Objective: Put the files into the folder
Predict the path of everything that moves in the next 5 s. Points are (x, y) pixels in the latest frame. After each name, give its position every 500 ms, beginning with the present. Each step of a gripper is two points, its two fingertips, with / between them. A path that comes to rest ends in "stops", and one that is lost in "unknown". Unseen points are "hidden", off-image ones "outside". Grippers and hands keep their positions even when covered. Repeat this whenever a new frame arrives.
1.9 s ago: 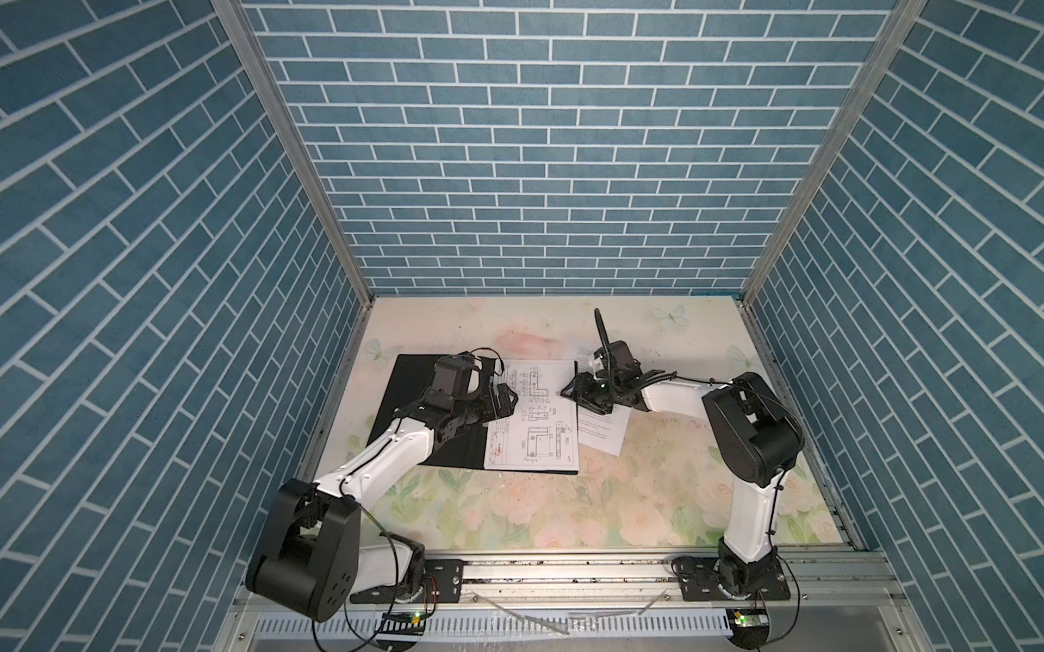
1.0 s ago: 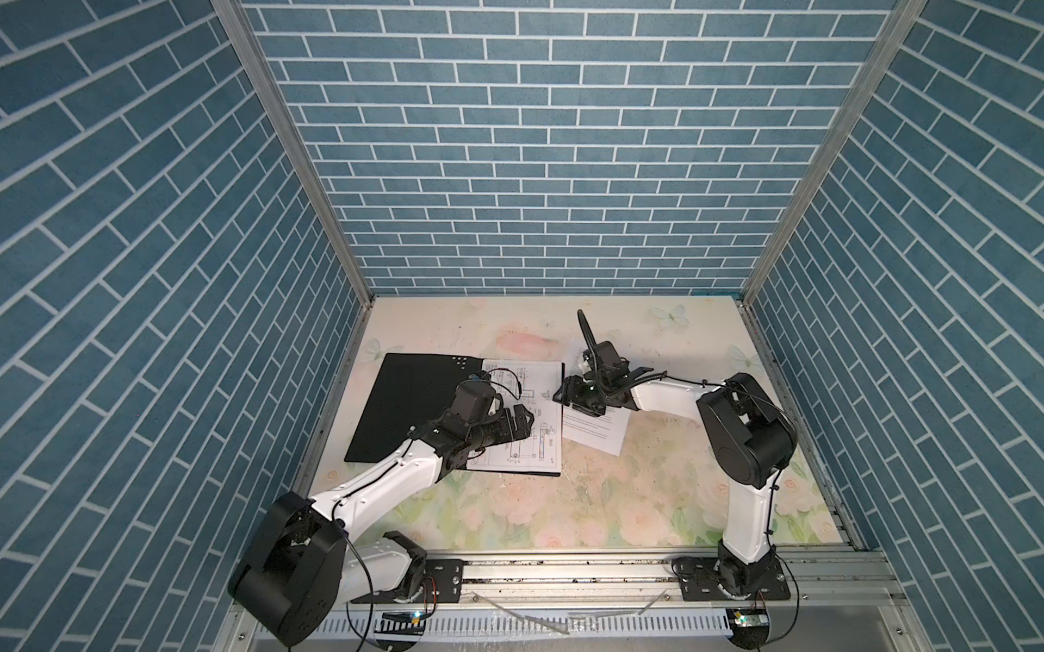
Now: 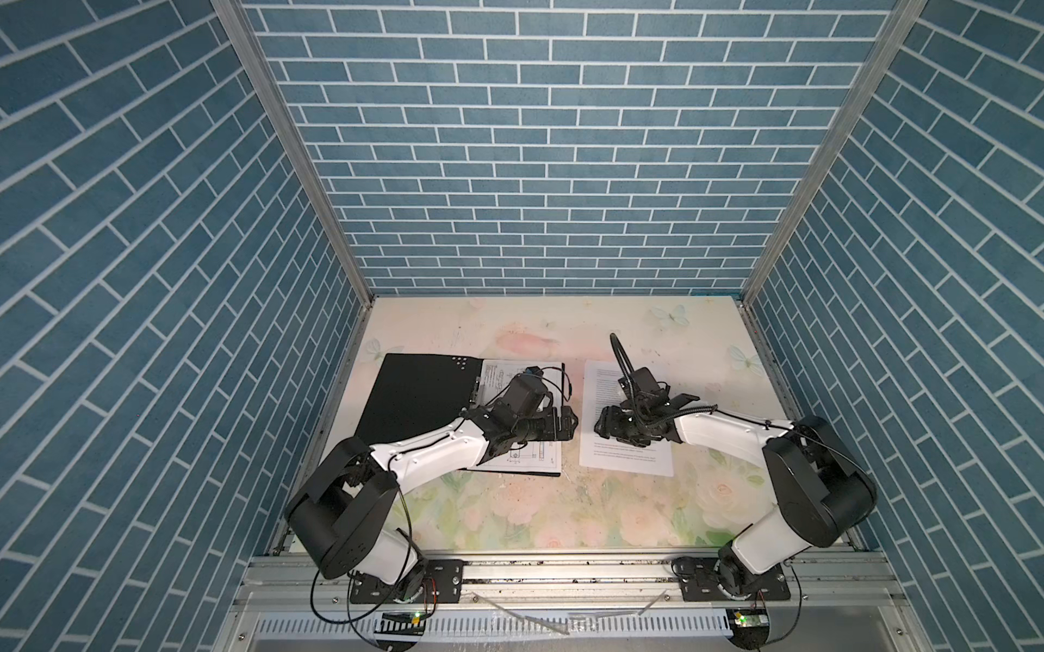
robot's left gripper: (541, 423)/(577, 421) (567, 426)/(605, 428) (578, 437)/(616, 440) (581, 438)/(619, 442) (591, 437)/(627, 439) (590, 433)/(625, 433) (586, 459)/(622, 454) (599, 477)/(632, 464) (608, 473)/(634, 453) (614, 463)/(632, 444) (617, 452)/(627, 440)
robot's right gripper: (596, 428)/(618, 434) (633, 401)/(661, 413) (652, 416)/(681, 429) (642, 414)/(665, 426) (633, 416)/(652, 430) (634, 425)/(646, 437) stops

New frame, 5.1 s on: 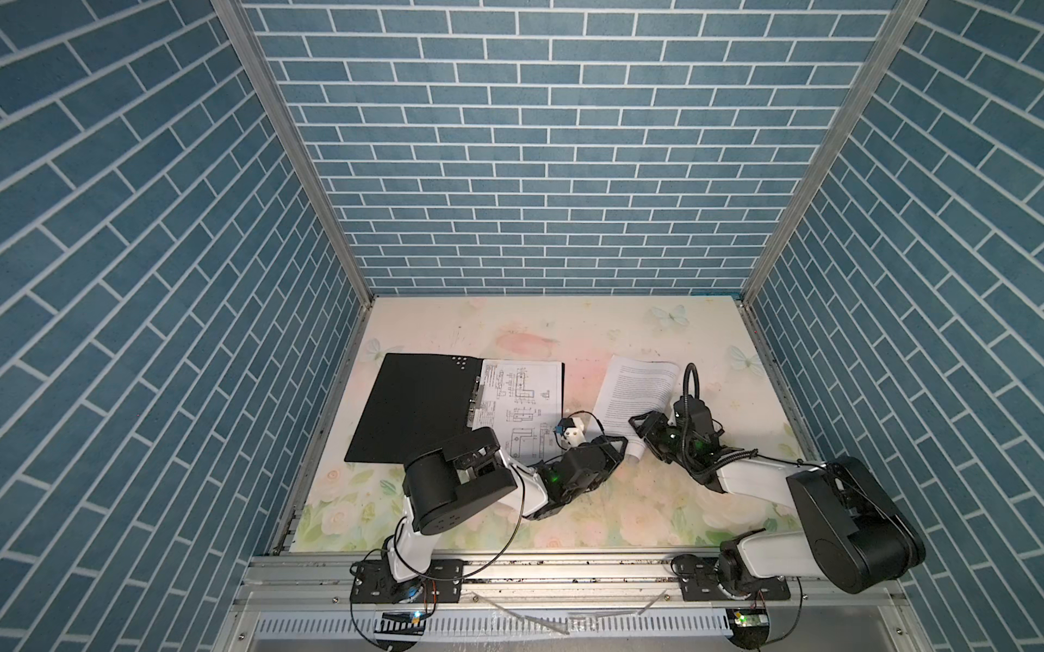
white sheet with printed text: (631, 406) (633, 408) (636, 409) (637, 409) (634, 407) (632, 406) (638, 392) (607, 365) (574, 365) (570, 383) (572, 394)
robot's left gripper: (618, 450)/(626, 440) (620, 445)/(623, 441) (622, 436)/(622, 435) (622, 434)/(623, 433) (620, 435)/(621, 434) (609, 444)/(615, 438) (588, 429)/(607, 407) (515, 401)/(542, 382) (459, 419)/(490, 399) (465, 423)/(495, 407) (470, 410)/(498, 396)
robot's right gripper: (631, 421)/(642, 434) (634, 425)/(646, 439) (646, 430)/(664, 451) (657, 436)/(671, 453) (658, 434)/(662, 441) (660, 432)/(660, 432) (664, 380)/(664, 380) (585, 345)/(586, 345) (567, 327)/(567, 327) (573, 392)/(573, 392) (583, 393)/(583, 393)

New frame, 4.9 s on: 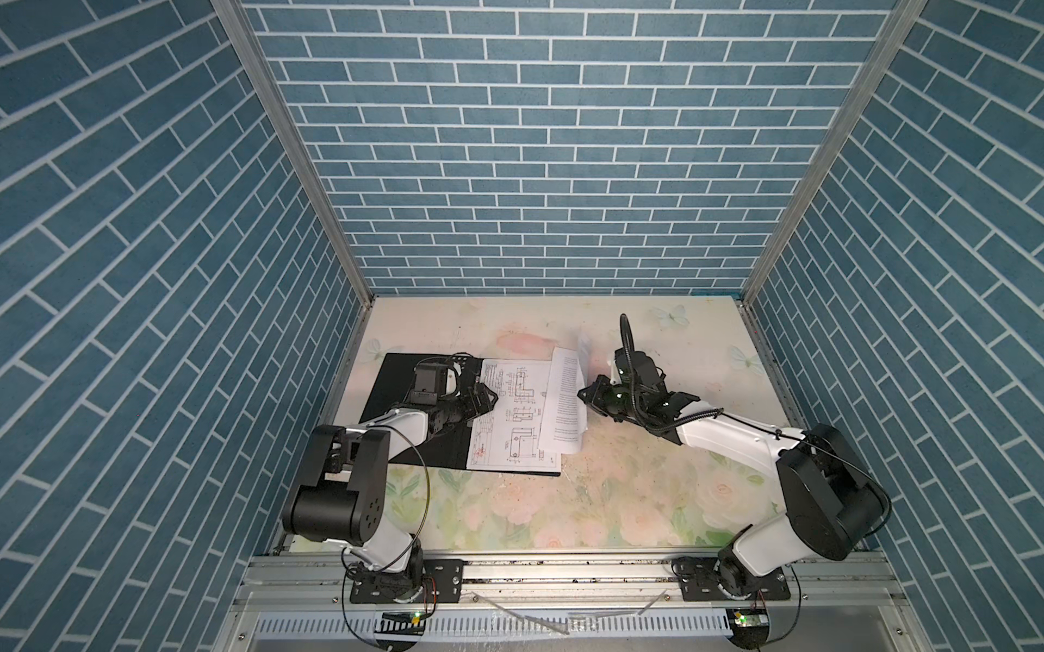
black folder: (462, 412) (478, 411) (511, 417) (520, 416) (521, 416) (521, 416) (522, 416) (523, 416) (524, 416) (528, 416) (538, 417)
white sheet with printed text: (568, 398) (590, 380) (608, 361) (585, 371) (576, 406) (577, 410) (578, 412) (580, 412) (582, 411) (586, 412) (593, 413)
white sheet with technical drawings: (517, 414) (534, 411) (567, 414) (576, 412) hidden hidden hidden hidden hidden hidden hidden
robot's left gripper: (468, 412)/(497, 398) (483, 408)/(510, 395) (519, 414)/(544, 402) (526, 413)/(550, 400) (527, 413)/(551, 400) (528, 413)/(551, 400) (530, 413)/(552, 399) (530, 413)/(552, 399) (531, 413)/(553, 399) (532, 413)/(554, 399) (545, 415)/(567, 402)
robot's right gripper: (579, 394)/(579, 394) (614, 377)/(614, 377) (601, 345)/(601, 345) (592, 345)/(592, 345) (604, 416)/(604, 416) (607, 411)/(607, 411) (610, 413)/(610, 413) (613, 410)/(613, 410) (615, 412)/(615, 412) (620, 409)/(636, 415) (625, 401)/(642, 408)

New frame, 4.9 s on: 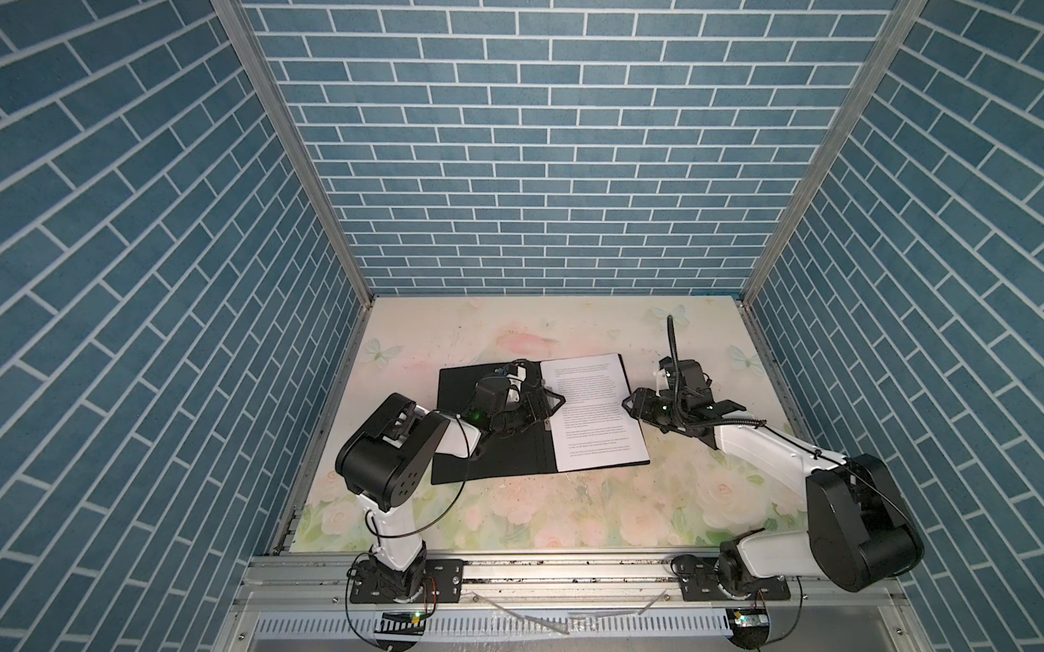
robot's left gripper: (542, 414)/(564, 401) (546, 414)/(570, 401) (543, 394)/(569, 383) (545, 391)/(570, 380) (549, 386)/(573, 375) (552, 383)/(573, 372) (556, 384)/(576, 374) (545, 386)/(567, 377) (543, 405)/(554, 401) stops
robot's right gripper: (624, 403)/(641, 410) (621, 393)/(637, 399) (612, 392)/(626, 398) (609, 396)/(624, 402) (609, 400)/(622, 406) (608, 403)/(622, 409) (607, 405)/(620, 411) (603, 402)/(615, 409) (586, 389)/(594, 394) (584, 394)/(592, 400) (578, 394)/(585, 399)

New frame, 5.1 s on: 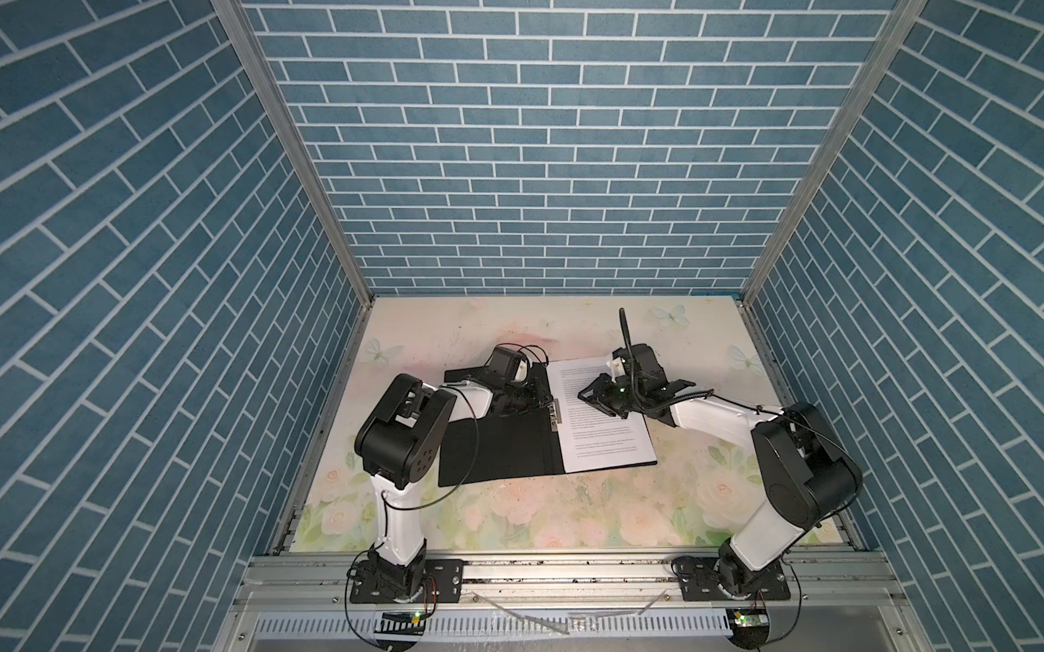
robot's right gripper: (578, 395)/(585, 399) (573, 396)/(578, 400) (564, 401)/(568, 404) (556, 400)/(560, 403) (554, 399)/(557, 403) (549, 401)/(553, 405) (547, 403)/(549, 405) stops

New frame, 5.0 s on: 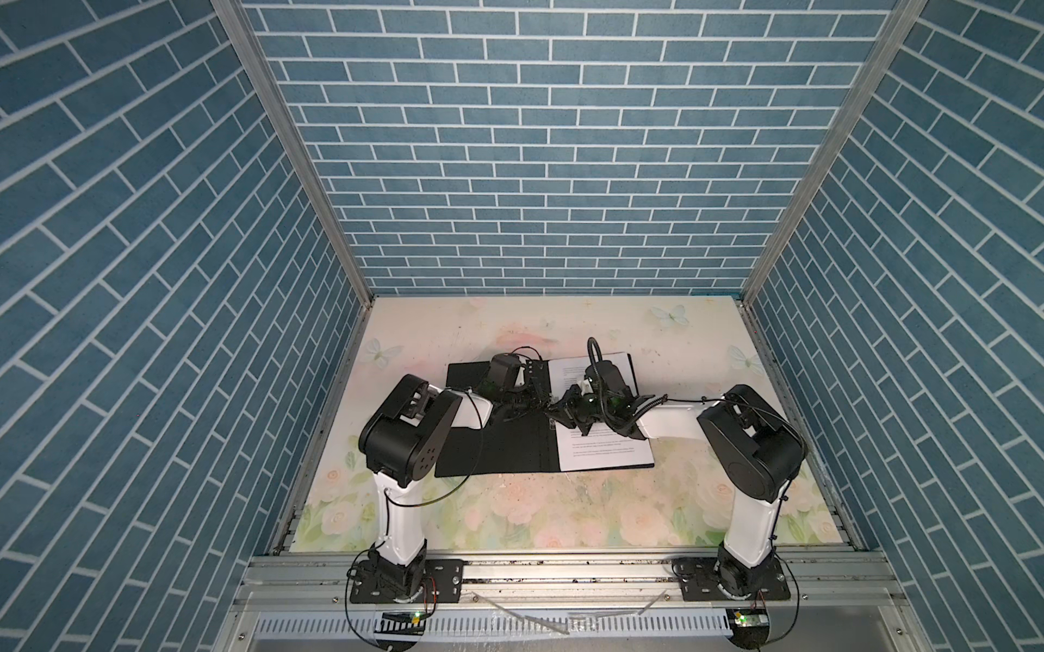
robot's right gripper: (545, 411)/(546, 413) (548, 417)/(548, 418) (557, 425)/(557, 425) (563, 431)/(563, 431) (564, 433)/(564, 433) (567, 435)/(567, 435) (568, 438)/(568, 438) (568, 438)/(568, 438) (565, 432)/(565, 432) stops

